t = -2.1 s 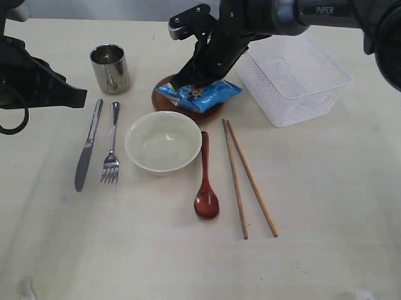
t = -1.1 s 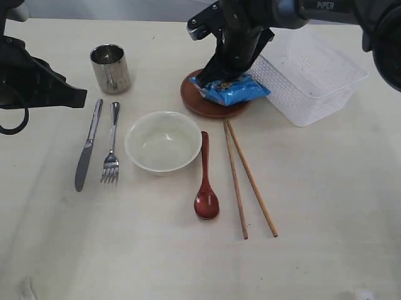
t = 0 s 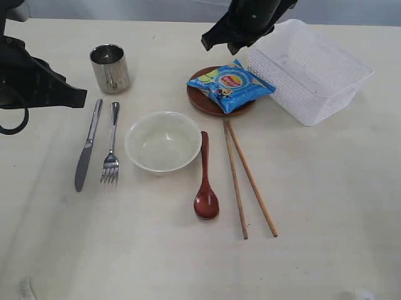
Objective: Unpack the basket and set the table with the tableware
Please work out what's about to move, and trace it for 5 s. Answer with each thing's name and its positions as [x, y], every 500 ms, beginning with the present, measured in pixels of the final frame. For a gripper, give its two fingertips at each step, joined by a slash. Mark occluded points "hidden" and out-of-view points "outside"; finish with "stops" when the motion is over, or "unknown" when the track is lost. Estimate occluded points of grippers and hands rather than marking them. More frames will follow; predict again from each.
wooden chopstick: [252, 178] [252, 178] [252, 178] [252, 178] [252, 178] [252, 178] [252, 178] [253, 178] [241, 171] [219, 159] [151, 137]
robot's left gripper: [55, 86]/[56, 86] [48, 97]/[49, 97] stops
robot's right gripper: [233, 48]/[249, 40] [260, 43]/[279, 34] [263, 129]/[282, 123] [255, 160]/[272, 155] [230, 160]/[248, 155] [231, 163]/[248, 158] [239, 158]/[248, 155] [240, 162]/[248, 160] [246, 162]/[248, 161] [211, 121]/[214, 121] [152, 113]/[155, 114]

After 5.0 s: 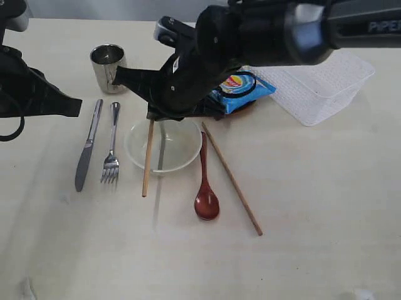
wooden chopstick: [232, 179] [232, 179] [232, 179] [232, 179] [232, 179] [232, 179] [232, 179] [232, 179] [233, 179] [237, 178] [241, 167]
robot's right gripper: [152, 113]/[155, 114] [153, 118]/[155, 119] [146, 116]/[166, 123] [147, 72]/[179, 78] [229, 126]/[259, 116] [217, 162]/[242, 150] [223, 173]/[248, 162] [220, 176]/[245, 166] [228, 183]/[246, 175] [236, 185]/[246, 182] [241, 185]/[244, 184]

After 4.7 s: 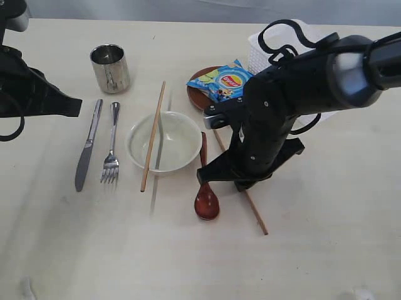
wooden chopstick: [154, 136] [154, 136] [154, 136] [154, 118] [158, 92] [164, 72] [167, 69] stops
wooden chopstick: [239, 178] [242, 160] [212, 111] [174, 119] [170, 121] [176, 126] [179, 133] [173, 133] [170, 137] stops
robot's right gripper: [240, 185]/[243, 183] [244, 169]/[247, 168] [220, 121]/[223, 121] [173, 121]/[176, 121] [156, 128]/[159, 128] [170, 135]/[173, 135] [178, 139]/[181, 139] [171, 138]/[173, 139] [168, 140]/[171, 141] [155, 138]/[184, 142] [166, 66]/[198, 67]

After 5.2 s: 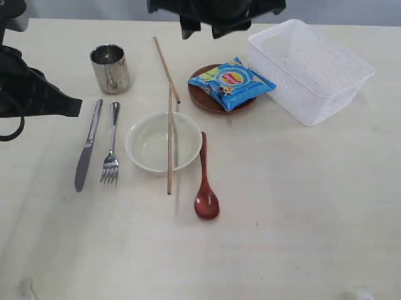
wooden chopstick: [167, 69] [167, 69] [167, 69] [167, 69] [167, 69] [165, 66] [163, 61] [162, 54] [143, 24] [127, 1] [129, 1]
robot's right gripper: [184, 29]/[214, 29] [158, 44]/[181, 40] [155, 57]/[175, 51] [146, 63]/[166, 58] [155, 73]/[174, 67] [158, 76]/[173, 71] [164, 72]/[166, 72] [163, 58]/[165, 57] [139, 27]/[141, 27] outside outside

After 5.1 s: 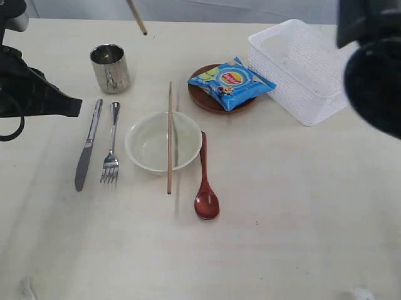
wooden chopstick: [129, 1] [162, 91] [155, 119] [156, 128] [155, 133] [152, 134] [148, 134] [147, 134] [155, 134] [158, 134] [161, 133]
robot's right gripper: outside [159, 83]/[163, 82] [153, 119]/[156, 119] [154, 137]/[157, 138] [149, 135]/[153, 136] [149, 135]/[153, 136] [131, 125]/[164, 130] [140, 134]/[179, 134] [148, 139]/[173, 140] [151, 138]/[170, 141] [154, 138]/[173, 142]

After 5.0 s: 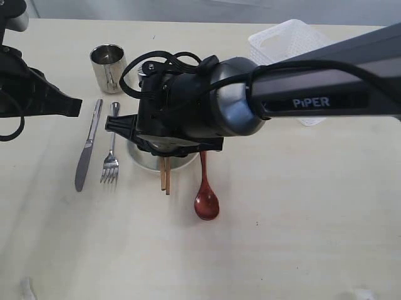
dark red wooden spoon: [206, 180] [206, 180] [206, 180] [206, 180] [206, 180] [206, 180] [206, 180] [207, 179] [209, 179] [219, 177] [238, 176]
robot's right gripper: [154, 138]/[173, 142] [155, 138]/[172, 142] [153, 138]/[162, 140] [146, 140]/[170, 143] [140, 114]/[172, 115] [217, 144]/[250, 141] [193, 180]/[222, 177] [188, 183]/[216, 179] [199, 178]/[209, 177] [211, 174]/[220, 174] [231, 174]/[240, 174]

